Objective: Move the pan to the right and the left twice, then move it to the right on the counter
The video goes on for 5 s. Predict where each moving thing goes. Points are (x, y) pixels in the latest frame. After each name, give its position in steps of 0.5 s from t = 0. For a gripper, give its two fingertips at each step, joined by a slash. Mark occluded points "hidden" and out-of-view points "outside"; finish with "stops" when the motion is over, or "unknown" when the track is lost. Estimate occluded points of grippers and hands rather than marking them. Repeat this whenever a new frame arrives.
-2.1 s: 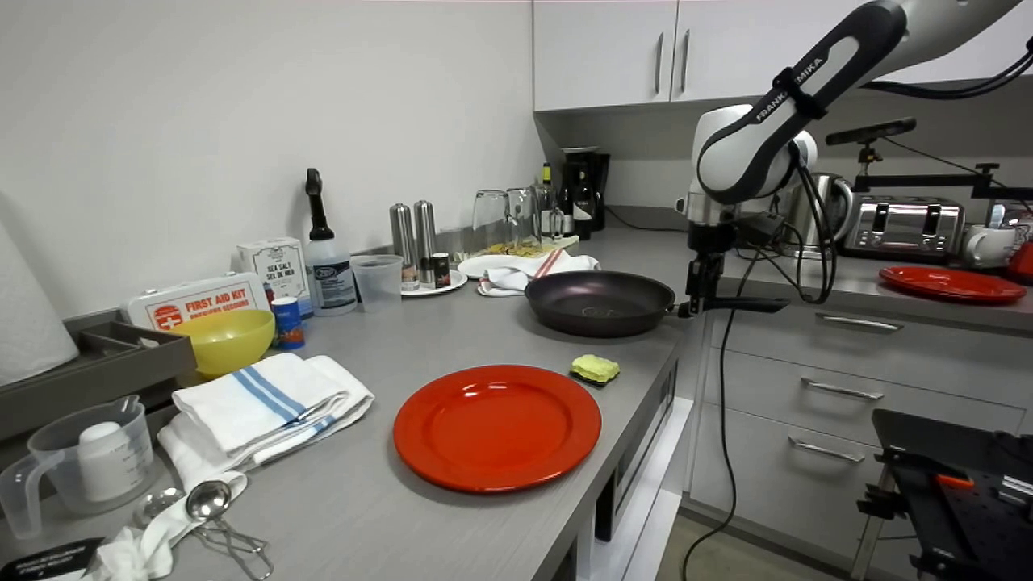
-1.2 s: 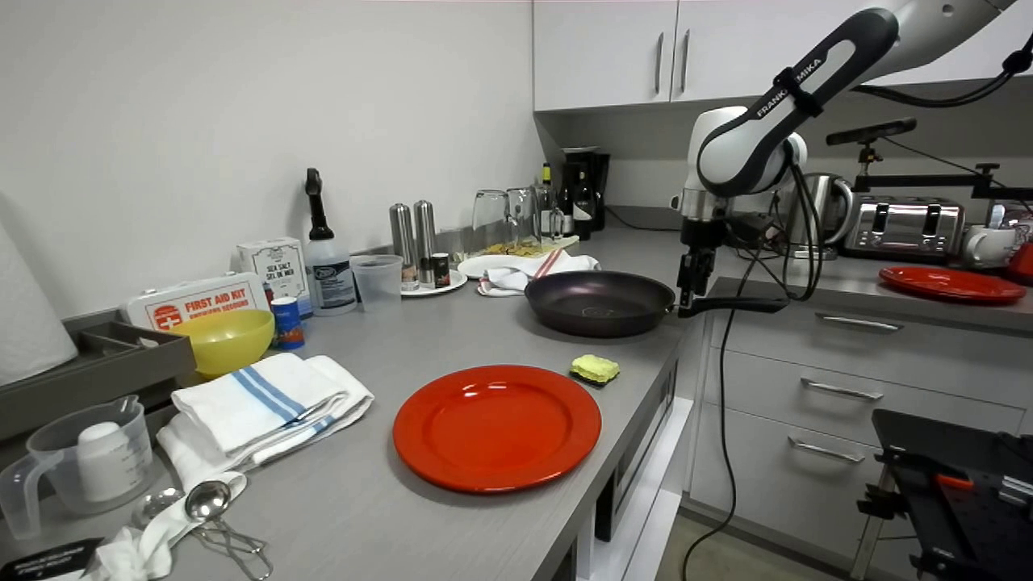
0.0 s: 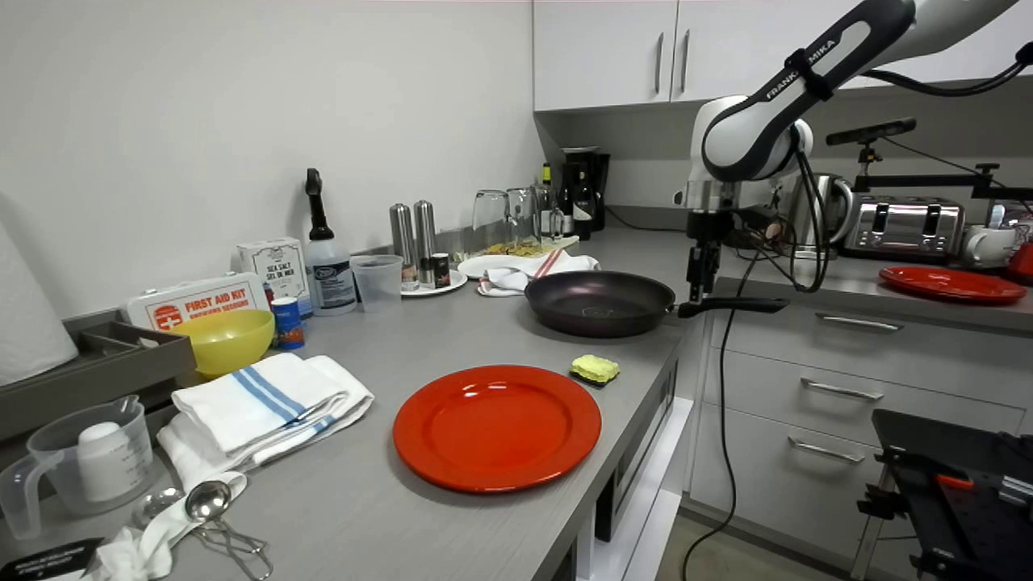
gripper: (707, 293)/(696, 304) (716, 297)/(708, 309) (712, 301)/(706, 314) (707, 301)/(704, 317) (698, 301)/(694, 319) (697, 301)/(691, 319) (699, 302)/(690, 319) (701, 309)/(691, 326) (697, 310)/(687, 326) (692, 306)/(682, 322) (688, 315)/(683, 323)

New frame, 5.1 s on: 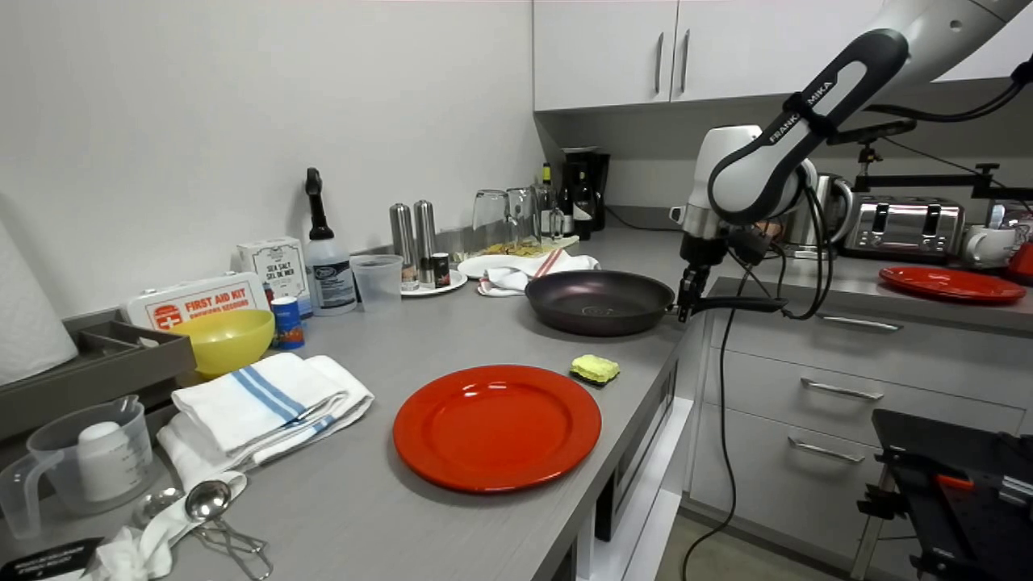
black frying pan: (617, 303) (617, 303) (614, 298) (611, 292) (611, 286) (615, 276) (617, 264) (619, 249) (634, 226) (649, 218) (657, 219)
gripper: (688, 315)/(683, 323) (688, 315)/(683, 323) (686, 305)/(680, 313) (683, 290)/(678, 297) (682, 283)/(675, 289) (681, 267)/(671, 271) (686, 266)/(676, 269) (678, 255)/(666, 257) (691, 230)/(679, 230) (710, 224)/(695, 224) (714, 230)/(699, 231)

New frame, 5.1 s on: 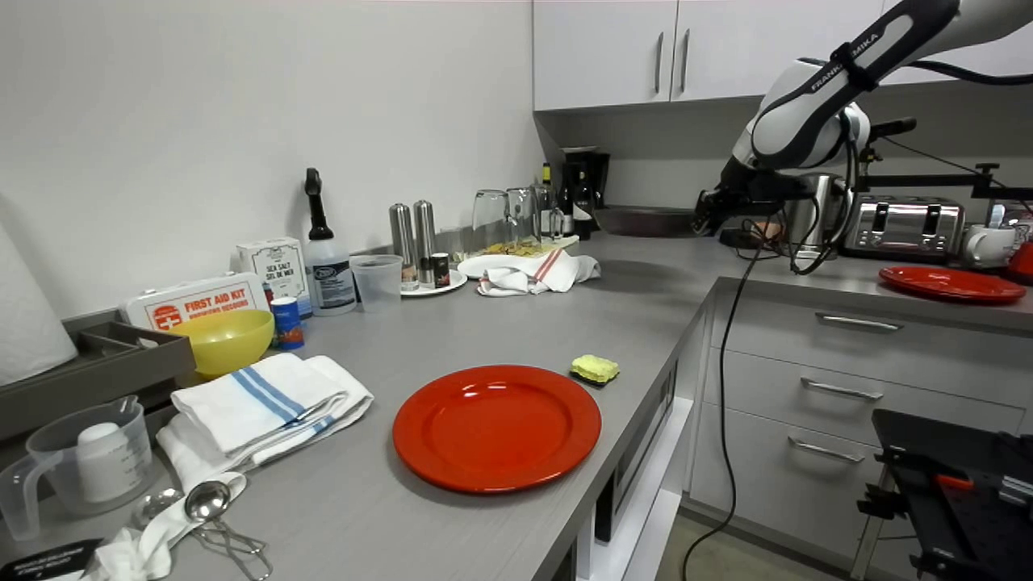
black frying pan: (659, 220) (668, 222) (670, 229) (673, 237) (675, 242) (676, 244) (676, 249) stops
gripper: (711, 230)/(697, 231) (715, 235)/(699, 238) (725, 239)/(709, 241) (720, 250)/(703, 251) (719, 253)/(702, 253) (720, 254)/(702, 255) (721, 259)/(704, 259) (720, 264)/(703, 265) stops

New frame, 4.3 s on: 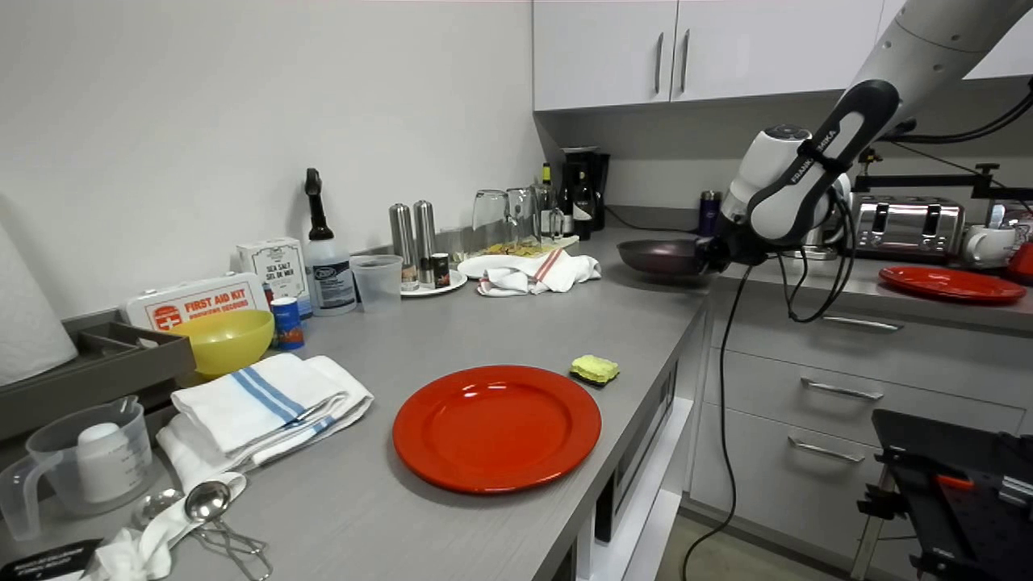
gripper: (717, 269)/(700, 271) (718, 268)/(701, 270) (711, 273)/(693, 275) (705, 276)/(687, 276) (705, 279)/(686, 280) (702, 282)/(684, 283) (697, 281)/(679, 281) (696, 278)/(674, 277) (697, 259)/(662, 257) (687, 252)/(653, 250) (689, 234)/(657, 235)

